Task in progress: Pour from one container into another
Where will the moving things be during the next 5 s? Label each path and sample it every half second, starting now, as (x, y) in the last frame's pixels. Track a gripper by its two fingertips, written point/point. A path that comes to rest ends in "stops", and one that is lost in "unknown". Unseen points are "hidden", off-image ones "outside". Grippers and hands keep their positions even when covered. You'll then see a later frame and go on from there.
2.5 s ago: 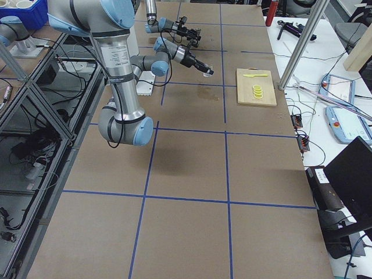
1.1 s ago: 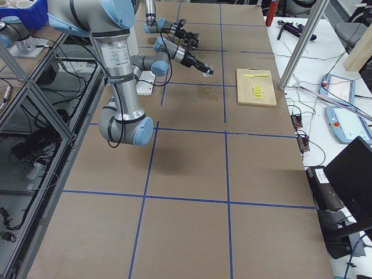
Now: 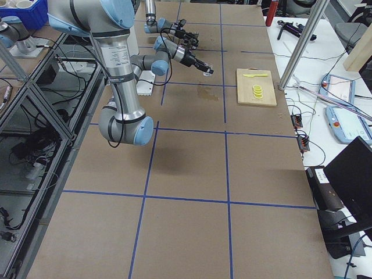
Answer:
small clear glass cup: (208, 70) (208, 70) (208, 70) (208, 70) (208, 70) (208, 70) (208, 70) (208, 71) (208, 72) (207, 76) (202, 89)
robot's left gripper: (198, 44)/(198, 45) (198, 44)/(198, 45) (198, 43)/(197, 46) (198, 43)/(196, 47) (196, 45)/(193, 49) (193, 44)/(189, 48) (191, 42)/(185, 47) (189, 41)/(183, 46) (188, 35)/(183, 40) (192, 30)/(187, 36) (199, 26)/(194, 31)
robot's right gripper: (212, 71)/(213, 73) (211, 71)/(213, 73) (211, 70)/(213, 73) (211, 70)/(213, 73) (211, 70)/(213, 73) (212, 70)/(214, 72) (212, 69)/(214, 72) (213, 68)/(214, 71) (212, 69)/(214, 72) (212, 75)/(213, 79) (210, 88)/(210, 93)

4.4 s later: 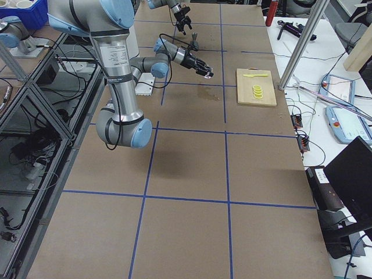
small clear glass cup: (208, 73) (203, 86) (198, 98) (196, 111) (193, 123) (192, 126) (190, 130) stops
robot's left gripper: (191, 31)/(185, 37) (197, 27)/(192, 32) (205, 22)/(201, 26) (208, 19)/(204, 22) (210, 20)/(207, 23) stops
robot's right gripper: (212, 72)/(213, 76) (211, 86)/(212, 91) (205, 97)/(205, 102) (202, 110)/(202, 115) (199, 121)/(200, 127) (197, 125)/(197, 131) (196, 128)/(196, 134) (194, 128)/(195, 134) (192, 125)/(192, 136) (189, 125)/(190, 137) (183, 123)/(185, 135)

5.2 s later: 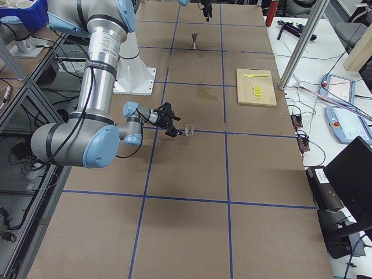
robot's left gripper: (211, 20)/(208, 23) (211, 20)/(208, 24) (210, 20)/(207, 24) (210, 20)/(207, 24) (215, 8)/(212, 14) outside/(216, 0) outside/(212, 2) outside/(210, 3) stops
robot's right gripper: (180, 121)/(182, 134) (177, 120)/(179, 133) (186, 125)/(187, 140) (197, 137)/(201, 153) (203, 159)/(207, 177) (210, 164)/(211, 184) (210, 161)/(213, 180) (210, 167)/(214, 186) (207, 167)/(211, 187) (207, 168)/(212, 188) (209, 169)/(214, 189)

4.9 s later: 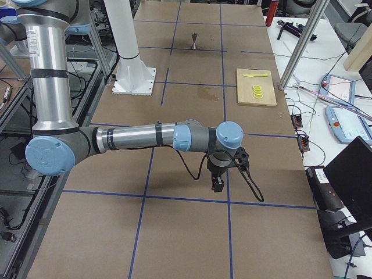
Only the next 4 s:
robot's right gripper: (209, 169)/(214, 189) (208, 171)/(213, 190) (208, 171)/(212, 191) (209, 171)/(213, 190) (208, 171)/(212, 191) (203, 176)/(207, 196) (200, 175)/(204, 195) (198, 172)/(201, 192) (198, 172)/(202, 191)

